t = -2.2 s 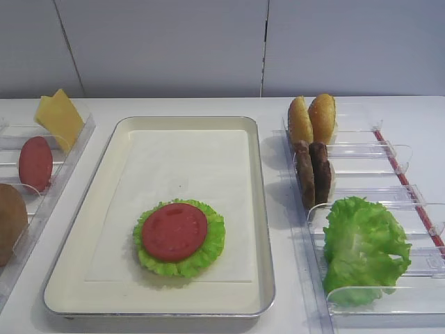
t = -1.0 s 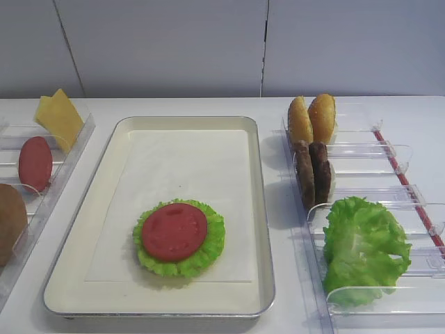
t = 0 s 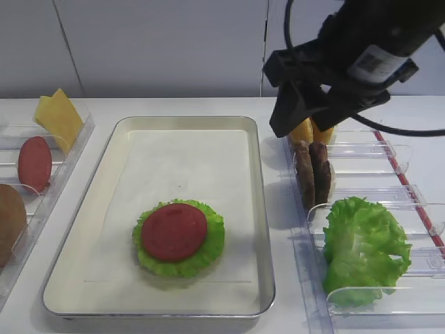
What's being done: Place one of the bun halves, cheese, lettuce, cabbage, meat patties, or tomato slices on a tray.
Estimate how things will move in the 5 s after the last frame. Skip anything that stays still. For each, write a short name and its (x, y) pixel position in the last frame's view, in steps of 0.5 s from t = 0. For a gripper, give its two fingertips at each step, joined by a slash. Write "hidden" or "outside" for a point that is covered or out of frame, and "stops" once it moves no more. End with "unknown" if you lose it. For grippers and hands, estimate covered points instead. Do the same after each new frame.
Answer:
brown meat patty: (305, 175) (305, 175) (305, 175) (305, 175) (305, 175) (306, 175) (308, 169) (294, 139) (301, 114) (299, 133) (261, 185)
robot's right gripper: (283, 124)/(316, 121) (291, 132)/(325, 131) (281, 145)/(314, 143) (278, 154)/(310, 152) (293, 157)/(312, 155) (300, 156)/(312, 155) (303, 155)/(315, 153) (287, 113)/(300, 112) (302, 86)/(315, 86) (311, 104)/(325, 105) (277, 159)/(289, 161)

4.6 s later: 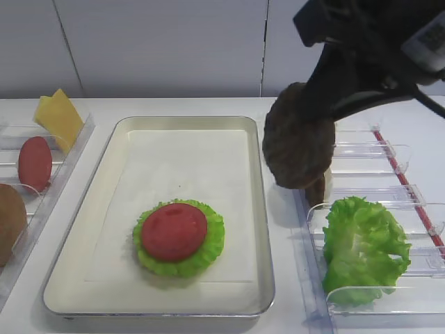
brown meat patty: (298, 136) (256, 188) (210, 163) (173, 177) (177, 166) (182, 191) (172, 198) (175, 214) (172, 214) (169, 215) (174, 225)
robot's right gripper: (307, 107)/(321, 108) (269, 163)/(281, 166) (229, 138)/(240, 143) (192, 167)/(201, 173) (203, 146)/(208, 155) (206, 171)/(211, 179) (195, 176)/(201, 184) (197, 195)/(203, 202) (192, 194)/(198, 201) (190, 196)/(195, 204) (197, 187)/(206, 201)

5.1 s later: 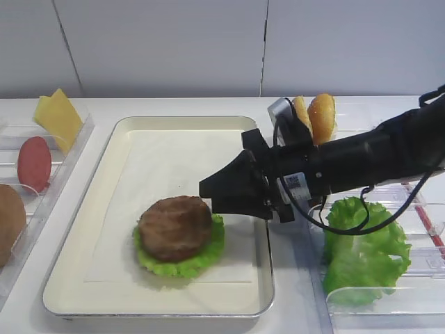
robot's right gripper: (205, 191)/(215, 204) (210, 194)/(224, 207) (241, 140)/(259, 145) (319, 103)/(344, 100) (432, 58)/outside outside outside stops

